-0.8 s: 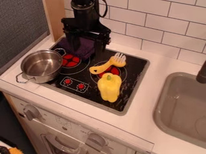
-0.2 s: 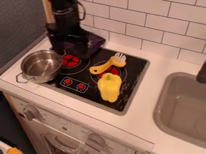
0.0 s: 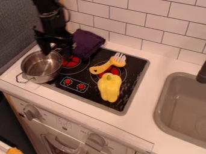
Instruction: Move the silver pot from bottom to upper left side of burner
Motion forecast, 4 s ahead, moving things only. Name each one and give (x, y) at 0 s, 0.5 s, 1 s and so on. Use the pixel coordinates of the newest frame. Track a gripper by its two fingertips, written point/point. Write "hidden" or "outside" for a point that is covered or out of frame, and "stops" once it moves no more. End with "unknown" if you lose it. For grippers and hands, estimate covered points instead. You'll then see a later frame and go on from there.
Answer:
silver pot: (42, 66) (42, 66) (42, 67) (33, 59) (38, 47) (60, 37) (72, 35) (73, 36) (74, 37)
black robot gripper: (46, 55)/(67, 59) (42, 72)/(62, 79) (48, 75)/(58, 83) (45, 67)/(51, 72) (54, 54)/(59, 57) (75, 42)/(80, 45) (84, 37)/(91, 40) (81, 33)/(95, 37) (79, 28)/(98, 33)

